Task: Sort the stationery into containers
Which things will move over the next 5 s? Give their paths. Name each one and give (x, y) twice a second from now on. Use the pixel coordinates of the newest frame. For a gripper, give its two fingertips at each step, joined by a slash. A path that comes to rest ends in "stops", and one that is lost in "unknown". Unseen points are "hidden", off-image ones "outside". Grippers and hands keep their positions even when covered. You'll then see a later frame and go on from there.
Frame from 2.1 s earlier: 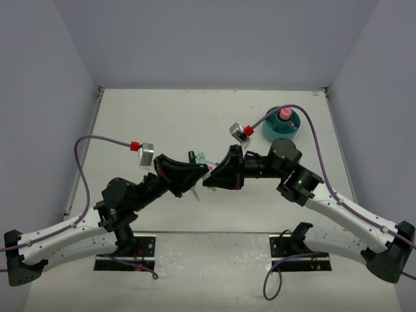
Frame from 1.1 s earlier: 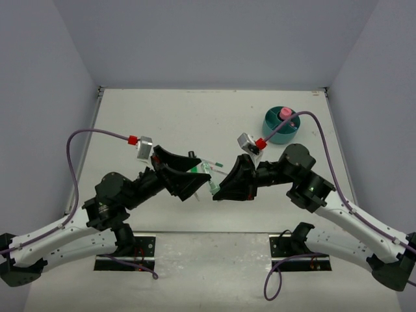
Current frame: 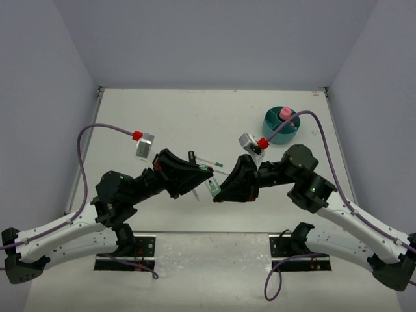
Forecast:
robot's left gripper: (212, 170)/(212, 172) (214, 169)/(214, 171) (221, 170)/(221, 173) (214, 164)/(214, 167) (219, 161)/(222, 169) (221, 164)/(223, 169) (219, 165)/(221, 169) (220, 169)/(222, 173) (201, 160)/(203, 161) (206, 161)/(207, 163) (206, 163)/(207, 165)
robot's right gripper: (213, 196)/(213, 194) (214, 193)/(213, 191) (214, 184)/(214, 182) (206, 175)/(206, 173) (200, 191)/(200, 189) (198, 196)/(198, 194) (199, 198)/(199, 196) (202, 202)/(203, 200) (210, 189)/(210, 187) (208, 191)/(208, 189) (206, 182)/(206, 180)

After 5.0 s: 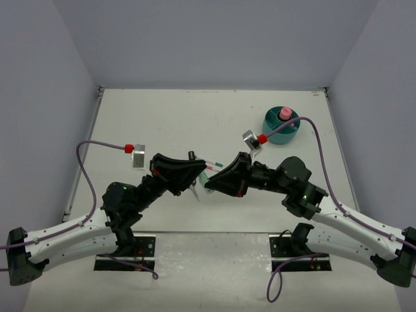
translucent green correction tape pen: (204, 178) (202, 176) (200, 172) (202, 169) (265, 139) hidden hidden hidden hidden hidden hidden
robot's left gripper: (206, 163)/(207, 165) (207, 161)/(208, 163) (211, 160)/(212, 163) (195, 145)/(212, 155) (163, 149)/(184, 149) (170, 163)/(192, 169) (166, 171)/(186, 182) (168, 175)/(187, 189) stops
robot's right gripper: (206, 182)/(206, 180) (199, 177)/(199, 175) (197, 175)/(197, 173) (201, 173)/(201, 171) (257, 131)/(259, 132) (310, 119)/(312, 120) (302, 111)/(303, 112) (298, 116)/(300, 117) (295, 116)/(301, 117) (296, 117)/(298, 118) (298, 113)/(298, 113)

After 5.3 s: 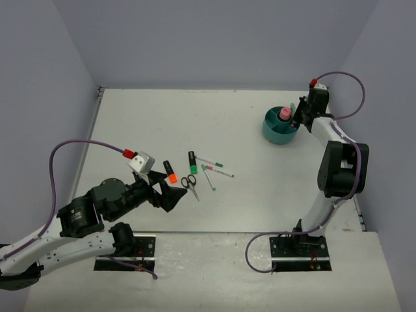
robot's left gripper: (168, 175)/(187, 189) (167, 175)/(185, 189) (167, 175)/(186, 189) (168, 175)/(186, 189) (155, 173)/(178, 179) (154, 172)/(177, 178) (154, 173)/(177, 179) (154, 173)/(177, 179) (147, 173)/(171, 174) (149, 174)/(174, 173) (144, 171)/(170, 175)
robot's right gripper: (297, 117)/(297, 117) (296, 120)/(297, 120) (293, 122)/(294, 123) (297, 115)/(298, 115) (308, 103)/(308, 103) (298, 108)/(298, 108) (296, 114)/(296, 114) (297, 112)/(297, 112) (262, 123)/(275, 123) (221, 165)/(232, 160) (217, 163)/(224, 157)

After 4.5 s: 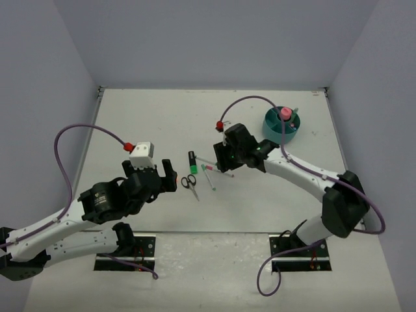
white marker with pink cap: (220, 171) (220, 171) (220, 171) (220, 171) (219, 172) (221, 163) (252, 129) hidden hidden (293, 90) (291, 94)
robot's right gripper: (220, 166)/(229, 162) (218, 162)/(224, 157) (218, 168)/(222, 164) (218, 171)/(220, 168) (218, 173)/(219, 172) (220, 164)/(220, 163) (252, 126)/(254, 126) (270, 98)/(272, 98) (282, 88)/(283, 88) (295, 85)/(296, 85) (295, 93)/(297, 93)

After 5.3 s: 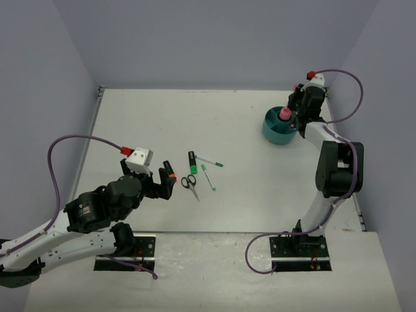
white marker with pink cap: (291, 98) (286, 104) (281, 109) (277, 113) stops
white marker with light green cap: (208, 177) (208, 177) (208, 177) (208, 177) (208, 177) (208, 177) (208, 178) (208, 179) (212, 181) (220, 182) (226, 179)
robot's left gripper: (151, 171)/(175, 177) (151, 171)/(175, 177) (150, 171)/(174, 177) (148, 170)/(173, 175) (150, 173)/(175, 171) (198, 168)/(217, 164) (201, 173)/(210, 171) (205, 174)/(205, 174) (218, 174)/(218, 174) (224, 177)/(224, 177) (226, 178)/(227, 179)
robot's right gripper: (291, 97)/(292, 97) (286, 99)/(291, 100) (286, 97)/(293, 99) (263, 82)/(276, 82) (233, 157)/(252, 155) (266, 156)/(290, 163) (269, 159)/(292, 166) (261, 162)/(282, 164) (238, 169)/(256, 167) (224, 175)/(233, 172) (225, 172)/(225, 172)

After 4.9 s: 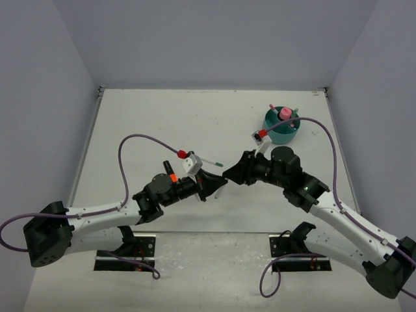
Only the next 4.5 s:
white marker with light green cap: (222, 184) (233, 170) hidden hidden hidden hidden (280, 113) stops
robot's left gripper: (227, 179)/(227, 179) (210, 159)/(230, 168) (187, 171)/(207, 177) (187, 181)/(207, 188) (188, 182)/(208, 189) (185, 183)/(207, 187) (194, 172)/(216, 164) (203, 169)/(216, 160) (202, 166)/(211, 159) (202, 159)/(202, 159)
robot's right gripper: (224, 173)/(228, 172) (241, 151)/(242, 151) (292, 91)/(294, 92) (284, 91)/(286, 92) (281, 100)/(285, 101) (279, 100)/(293, 103) (282, 97)/(307, 104) (274, 137)/(297, 143) (272, 138)/(296, 143) (270, 138)/(293, 142)

